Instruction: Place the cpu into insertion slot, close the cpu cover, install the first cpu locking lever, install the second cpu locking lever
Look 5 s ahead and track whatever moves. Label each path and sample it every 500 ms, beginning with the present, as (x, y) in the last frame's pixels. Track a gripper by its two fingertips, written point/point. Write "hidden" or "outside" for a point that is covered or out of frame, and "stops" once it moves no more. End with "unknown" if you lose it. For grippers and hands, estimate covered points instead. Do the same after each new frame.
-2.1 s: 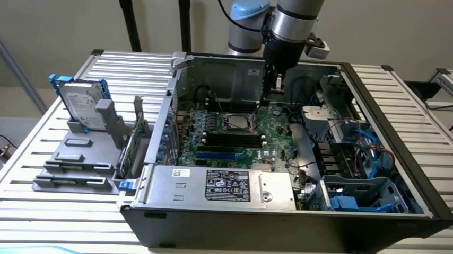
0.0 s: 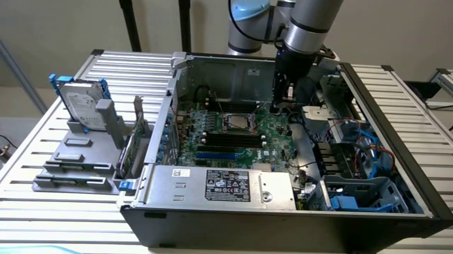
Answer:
first metal cpu locking lever: (259, 119) (257, 118) (254, 116) (251, 115) (248, 115) (245, 116) (242, 119) (240, 121) (239, 124) stops
gripper: (274, 113)/(274, 113) (267, 113)/(267, 113) (262, 112)/(262, 112) (257, 112)/(257, 112) (252, 112)/(252, 112) (247, 113)/(247, 113) (242, 115)/(242, 115) (234, 117)/(234, 117) (226, 118)/(226, 118) stops

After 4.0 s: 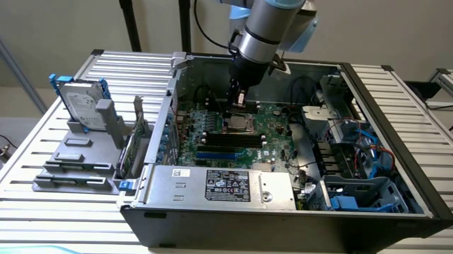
gripper: (226, 118)/(226, 118) (224, 119)/(224, 119) (224, 121)/(224, 121) (224, 122)/(224, 122) (223, 124)/(223, 124) (223, 125)/(223, 125) (223, 123)/(223, 123) (219, 120)/(219, 120) (213, 116)/(213, 116) (208, 112)/(208, 111) (205, 110)/(205, 110)

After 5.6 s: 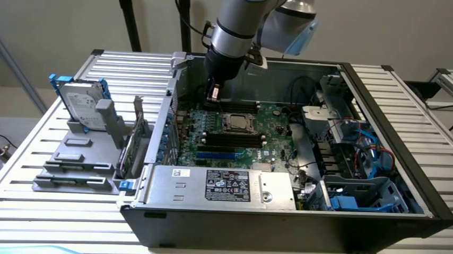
gripper: (205, 110)/(205, 110) (205, 109)/(205, 109) (206, 109)/(206, 108) (206, 108)/(206, 108) (205, 107)/(205, 107) (205, 106)/(205, 106) (205, 105)/(205, 105) (205, 105)/(205, 105) (205, 104)/(205, 104) (205, 102)/(205, 102) (205, 100)/(205, 100)

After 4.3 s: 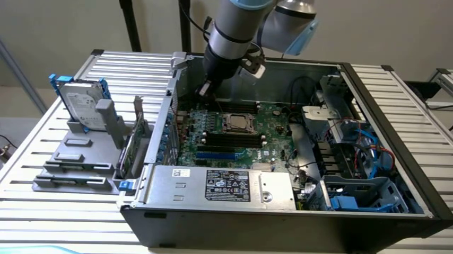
second metal cpu locking lever: (218, 102) (218, 102) (218, 102) (218, 102) (218, 102) (218, 102) (220, 101) (224, 101) (229, 102) (233, 103) (233, 103)
gripper: (205, 103)/(205, 103) (205, 101)/(205, 100) (205, 99)/(205, 99) (207, 99)/(207, 98) (208, 98)/(208, 98) (209, 97)/(209, 97) (211, 97)/(211, 97) (215, 97)/(215, 97) (225, 96)/(225, 96) (227, 96)/(227, 96) (229, 97)/(229, 97)

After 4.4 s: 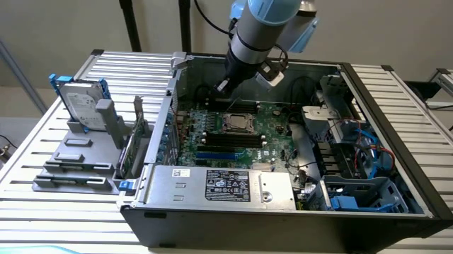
gripper: (227, 96)/(227, 96) (228, 97)/(228, 97) (228, 99)/(229, 99) (227, 100)/(228, 100) (227, 102)/(227, 102) (226, 105)/(226, 105) (225, 107)/(225, 107) (225, 109)/(225, 109) stops

